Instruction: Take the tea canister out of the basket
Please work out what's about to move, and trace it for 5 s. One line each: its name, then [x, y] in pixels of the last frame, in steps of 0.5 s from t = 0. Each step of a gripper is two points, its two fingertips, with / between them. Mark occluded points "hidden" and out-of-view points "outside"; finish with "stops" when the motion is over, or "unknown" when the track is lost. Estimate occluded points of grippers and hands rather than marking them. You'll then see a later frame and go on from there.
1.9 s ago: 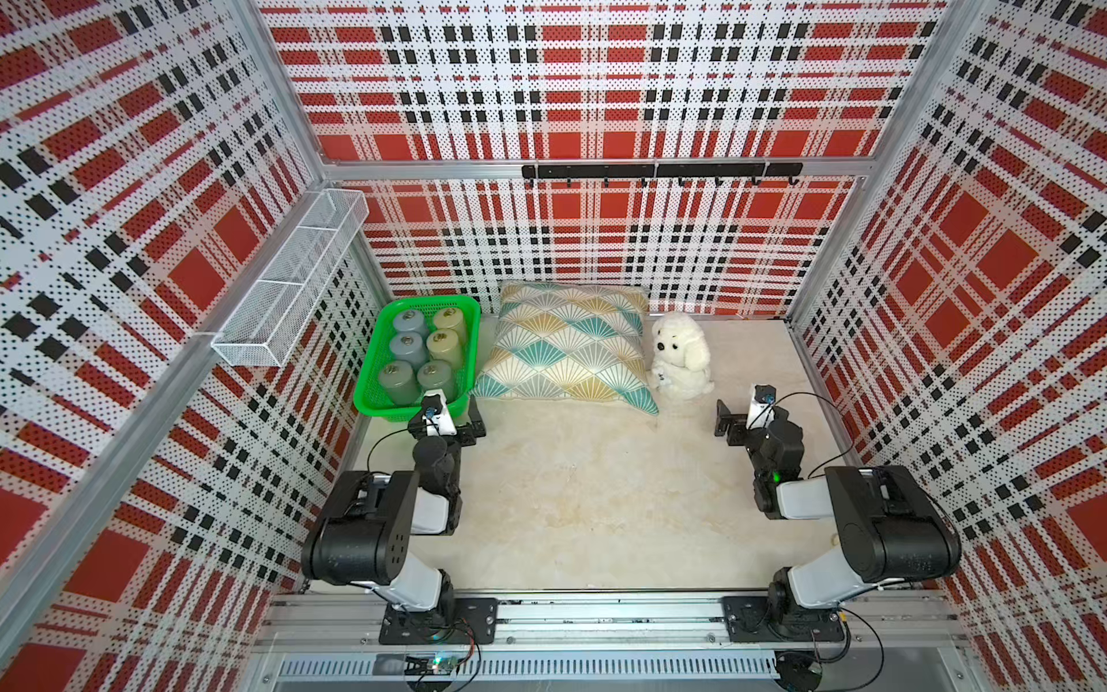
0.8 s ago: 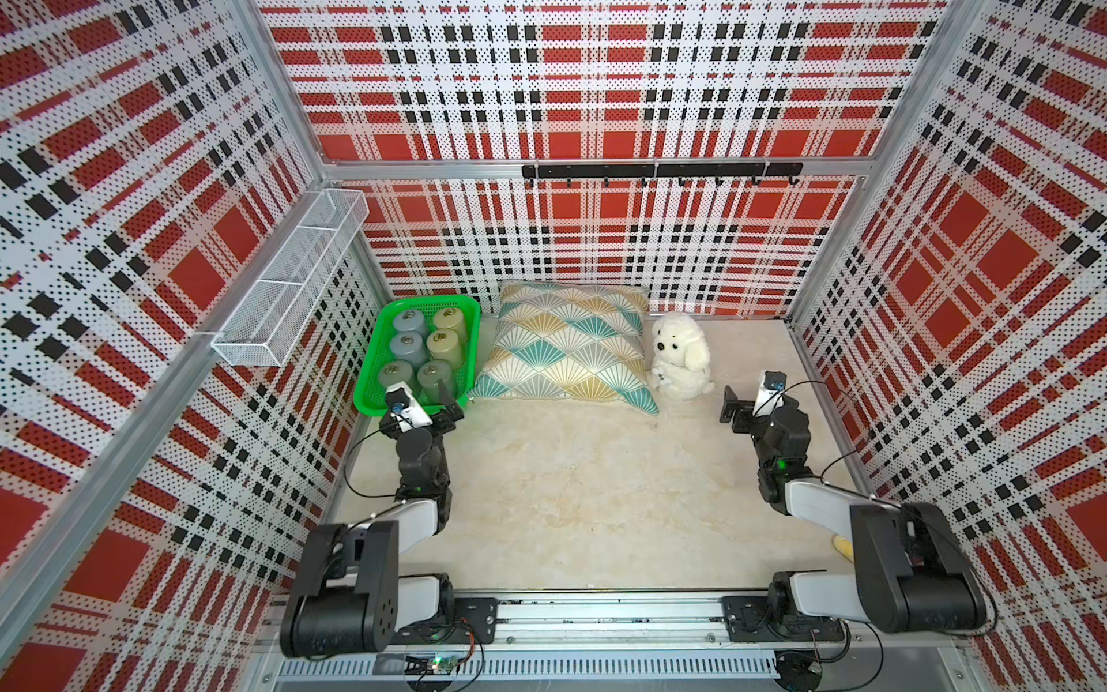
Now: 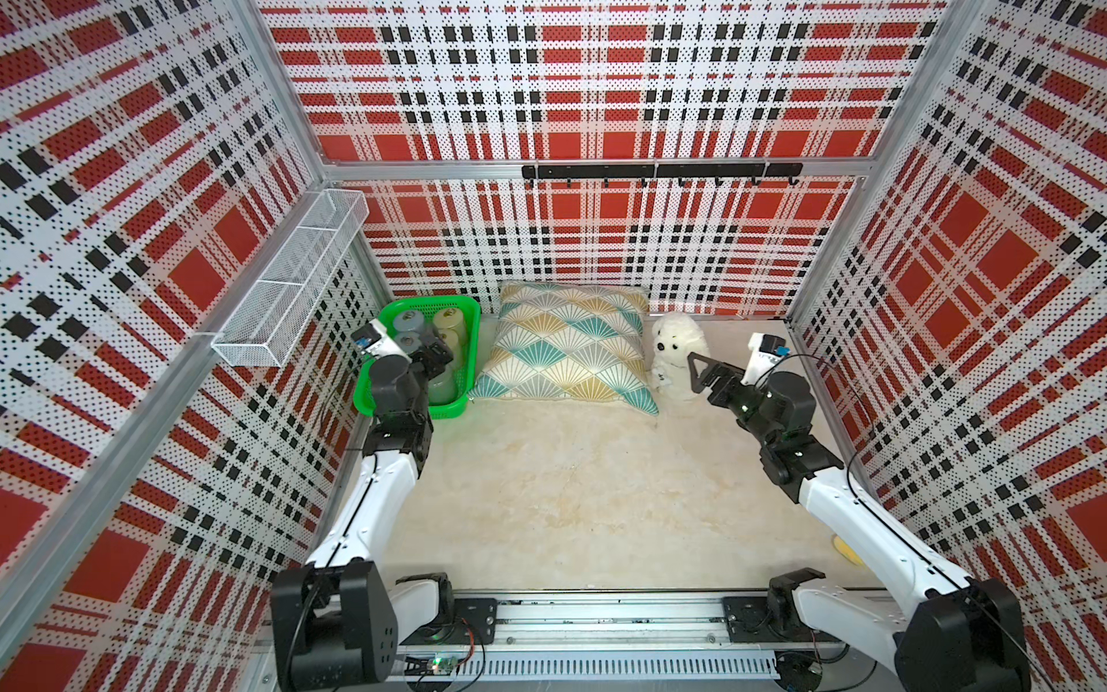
green plastic basket: [419, 358] [419, 358] [419, 357] [413, 362] [400, 383] [404, 413] [441, 432] [476, 434] stops
green tea canister: [438, 381] hidden hidden hidden hidden [431, 445] [467, 463] [498, 465] stops
yellow-green tea canister: [445, 349] hidden hidden hidden hidden hidden [461, 416] [495, 417] hidden hidden hidden
gray-green tea canister: hidden [399, 382] [398, 381] [392, 387] [377, 411] [367, 434] hidden [450, 458] hidden hidden hidden
tan tea canister: [450, 325] [450, 325] [449, 325] [442, 330] [427, 348] [427, 373] [460, 386] [495, 388] stops
blue-gray tea canister: [410, 325] [410, 325] [410, 325] [404, 331] [388, 352] [383, 381] [415, 395] [451, 393] stops
blue-gray tea canister: [408, 351] [408, 351] [408, 351] [403, 357] [387, 379] [384, 409] [417, 424] [451, 422] stops
fan-patterned pillow: [569, 346] [569, 346] [568, 345] [567, 344] [567, 344] [569, 344] [581, 344] [603, 343] stops
white plush dog: [681, 355] [681, 355] [681, 355] [681, 355] [681, 355] [681, 355] [692, 352] [718, 347] stops
robot's left gripper: [397, 349]/[432, 326] [445, 343]/[473, 335] [461, 348]/[484, 344] [468, 353]/[476, 353] [447, 375]/[455, 374] [454, 405]/[463, 402] [505, 421]/[513, 420] [531, 424]/[540, 423] [512, 398]/[556, 388] [475, 424]/[518, 409] [474, 454]/[518, 441]
robot's right gripper: [688, 355]/[719, 365] [611, 390]/[640, 387] [609, 391]/[638, 389] [599, 395]/[629, 392] [596, 398]/[625, 394] [598, 414]/[632, 401] [599, 415]/[634, 401] [601, 414]/[637, 400] [598, 417]/[634, 403] [569, 438]/[604, 416] [574, 449]/[609, 426]

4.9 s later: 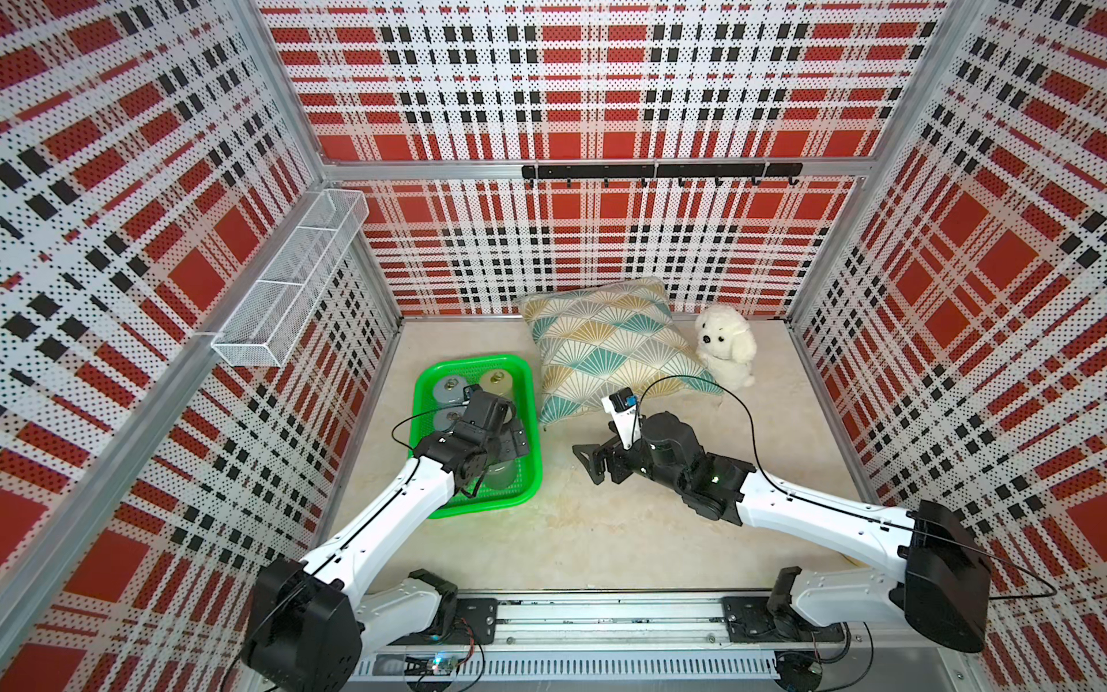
green tea canister: [498, 465] [498, 465] [498, 465] [499, 464] [502, 459] [519, 439] [566, 430] [624, 440] [645, 442] stops
robot's left gripper: [476, 450]/[519, 436] [472, 465]/[516, 453] [472, 477]/[516, 466] [475, 467]/[518, 458] [482, 463]/[520, 457] [491, 430]/[531, 425] [544, 412]/[586, 414] [606, 428]/[644, 437] [633, 431]/[669, 442] stops
robot's right gripper: [573, 449]/[609, 426] [573, 449]/[608, 426] [572, 452]/[606, 427] [572, 452]/[606, 427] [572, 451]/[606, 427] [579, 445]/[615, 422] [618, 446]/[655, 427] [666, 459]/[708, 449] [682, 462]/[724, 458] stops

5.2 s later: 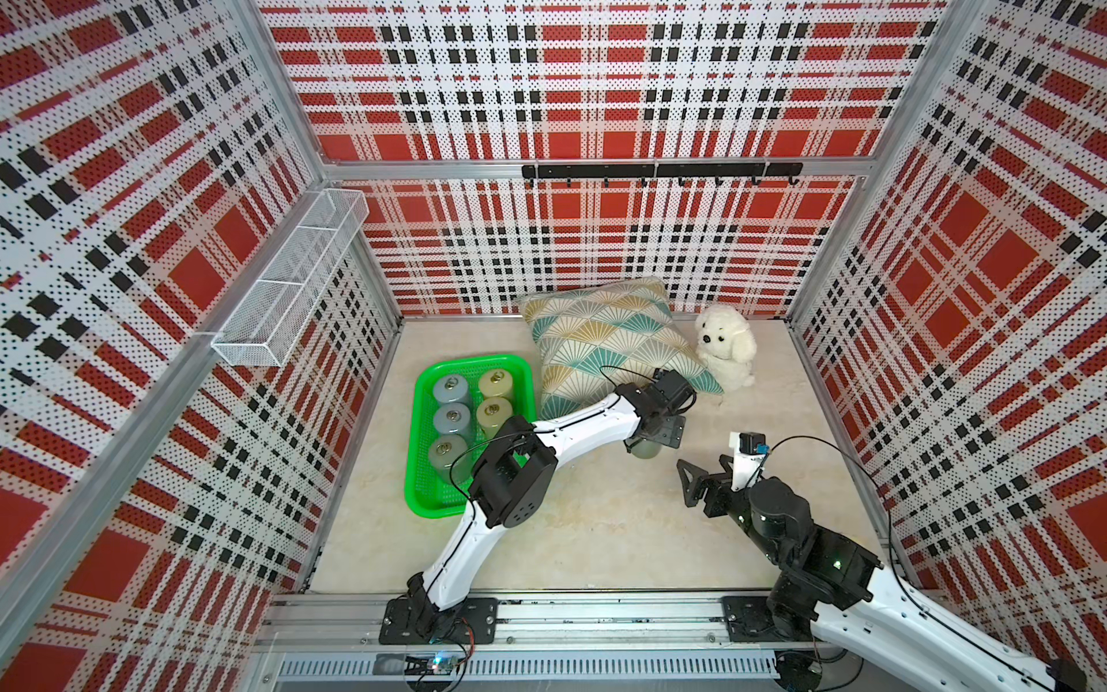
robot's left gripper: [632, 422]/[673, 433] [606, 394]/[653, 396] [491, 416]/[533, 399] [435, 437]/[473, 409] [428, 444]/[464, 416] stops
robot's right gripper: [679, 463]/[720, 459] [646, 460]/[685, 446] [573, 443]/[612, 423] [496, 414]/[536, 393] [474, 420]/[511, 399] [475, 421]/[510, 402] [468, 419]/[503, 401] [472, 423]/[508, 404] stops

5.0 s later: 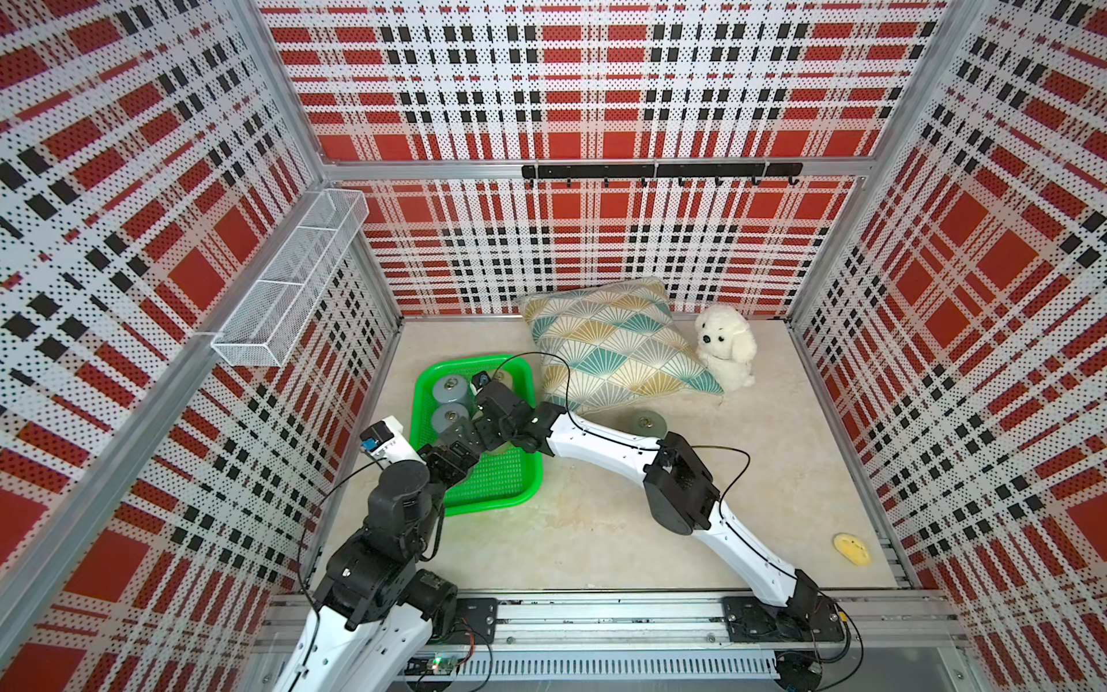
yellow-green tea canister: [496, 432] [498, 439] [500, 439] [500, 439] [500, 439] [500, 439] [500, 439] [507, 434] hidden hidden [600, 438]
robot's left gripper: [432, 447]/[467, 420] [432, 447]/[467, 420] [428, 439]/[466, 411] [456, 431]/[500, 412] [467, 440]/[511, 427] [477, 446]/[518, 439] [481, 448]/[520, 443] [487, 445]/[524, 442] [526, 399]/[568, 400] [578, 425]/[616, 431] [579, 439]/[615, 445]
robot's right gripper: [472, 428]/[505, 411] [470, 435]/[508, 414] [493, 422]/[532, 401] [546, 457]/[583, 431] [579, 464]/[611, 437] [587, 471]/[617, 443] [588, 470]/[617, 442] [589, 468]/[619, 441] [609, 450]/[642, 427] [631, 455]/[665, 432] [648, 469]/[683, 449]

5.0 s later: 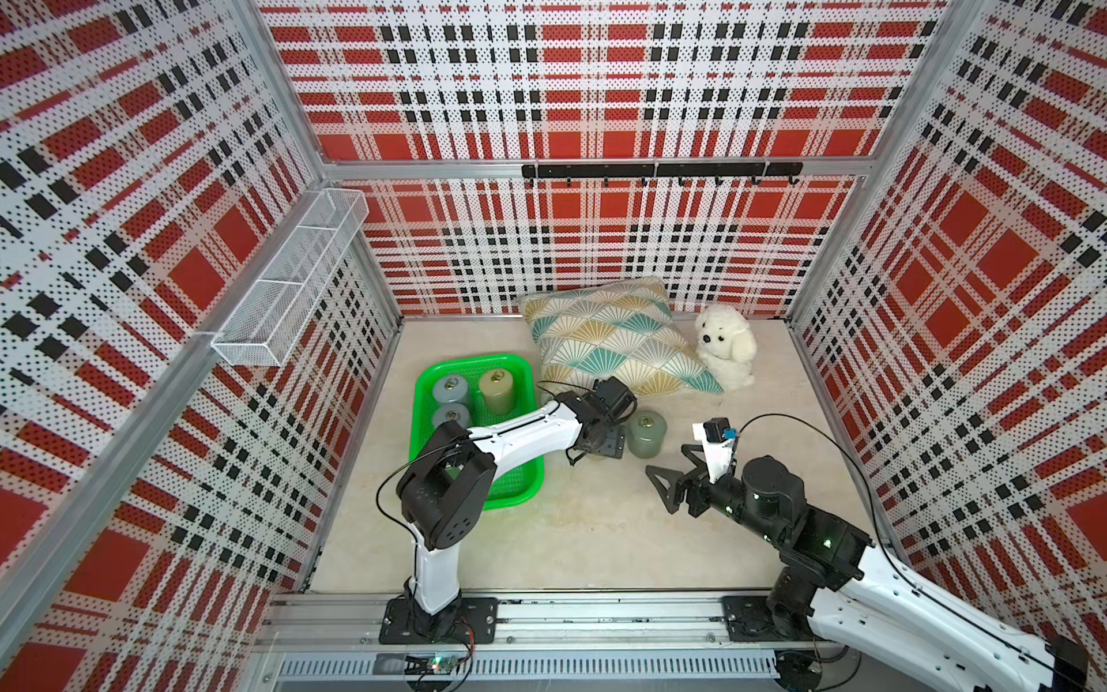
gray-green tea canister: hidden hidden hidden [453, 462] [453, 462] [453, 462] [453, 462] [455, 460] [465, 458] [479, 434] hidden
robot's left gripper: [579, 439]/[615, 445] [580, 438]/[615, 444] [585, 431]/[626, 436] [549, 392]/[594, 387] [442, 433]/[485, 411] [429, 462]/[471, 439] [433, 472]/[475, 451] [438, 475]/[474, 458] [447, 470]/[484, 456] [459, 435]/[499, 425] [513, 413]/[555, 410]
robot's right gripper: [648, 469]/[683, 449] [647, 470]/[682, 451] [645, 473]/[680, 452] [613, 471]/[640, 443] [571, 487]/[595, 454] [571, 488]/[596, 456] [572, 487]/[596, 455] [572, 487]/[596, 455] [572, 485]/[598, 453] [580, 479]/[608, 448] [606, 460]/[639, 436]

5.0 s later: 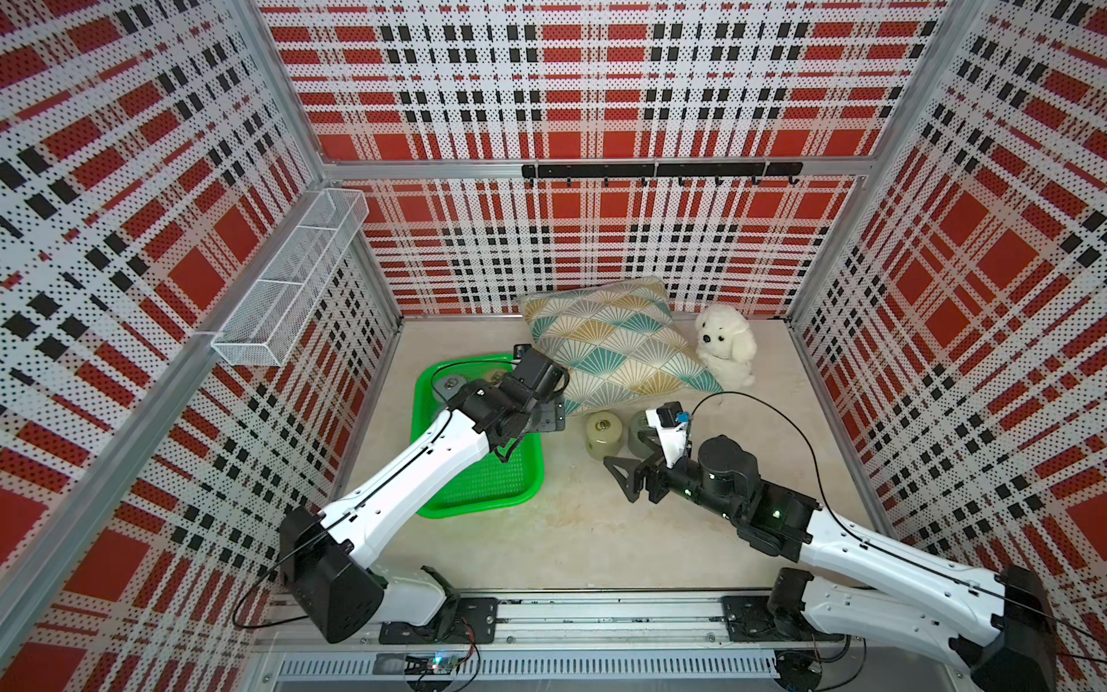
robot's left gripper: [513, 413]/[555, 410] [550, 434]/[590, 435] [546, 441]/[584, 441] [546, 442]/[582, 442] [547, 444]/[583, 445] [547, 442]/[589, 443] [554, 417]/[600, 415] [485, 405]/[530, 391] [455, 402]/[497, 386] [470, 399]/[508, 386] [476, 390]/[514, 378]
robot's right gripper: [605, 460]/[639, 436] [631, 455]/[666, 437] [629, 455]/[665, 438] [627, 461]/[662, 443] [626, 461]/[661, 443] [627, 461]/[661, 443] [627, 464]/[660, 444] [586, 459]/[617, 433] [570, 470]/[599, 442] [579, 472]/[608, 443] [578, 482]/[608, 448]

